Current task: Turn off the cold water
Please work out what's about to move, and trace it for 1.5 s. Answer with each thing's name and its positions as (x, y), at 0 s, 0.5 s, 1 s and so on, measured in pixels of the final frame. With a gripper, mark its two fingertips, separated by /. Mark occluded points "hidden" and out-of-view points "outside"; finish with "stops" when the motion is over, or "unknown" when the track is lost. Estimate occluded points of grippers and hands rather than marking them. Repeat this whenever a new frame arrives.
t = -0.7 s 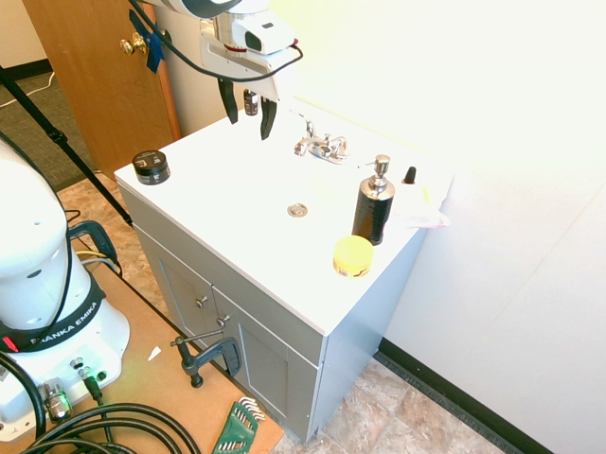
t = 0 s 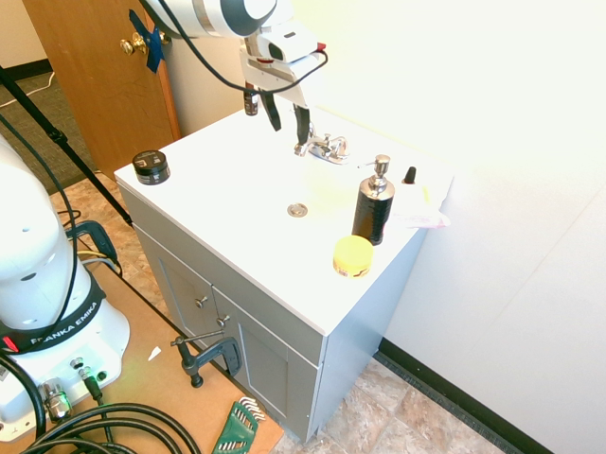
robot gripper with black fingers: (277, 130)/(302, 145) (305, 140)/(327, 153) (328, 151)/(348, 162) (347, 157)/(367, 166)

